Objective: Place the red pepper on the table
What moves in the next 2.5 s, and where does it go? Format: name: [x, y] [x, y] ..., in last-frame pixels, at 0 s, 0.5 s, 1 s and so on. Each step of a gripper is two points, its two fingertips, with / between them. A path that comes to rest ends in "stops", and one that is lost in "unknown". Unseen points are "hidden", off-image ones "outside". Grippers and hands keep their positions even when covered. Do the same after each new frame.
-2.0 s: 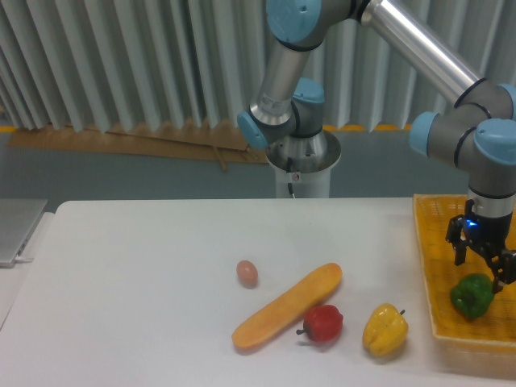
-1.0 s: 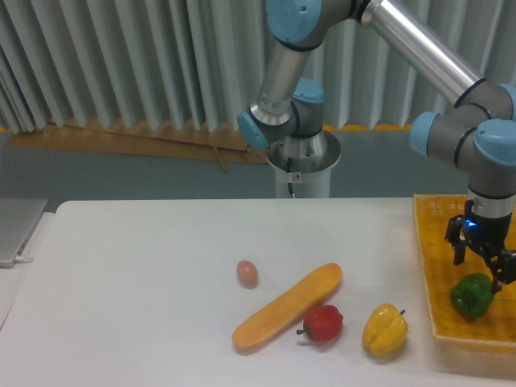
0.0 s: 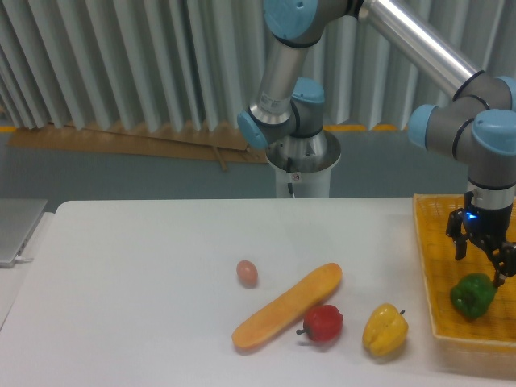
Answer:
black two-finger gripper: [460, 258]/[497, 286] [457, 259]/[494, 287] [455, 260]/[492, 288] [436, 243]/[471, 273] [422, 226]/[455, 257] [397, 208]/[425, 239]

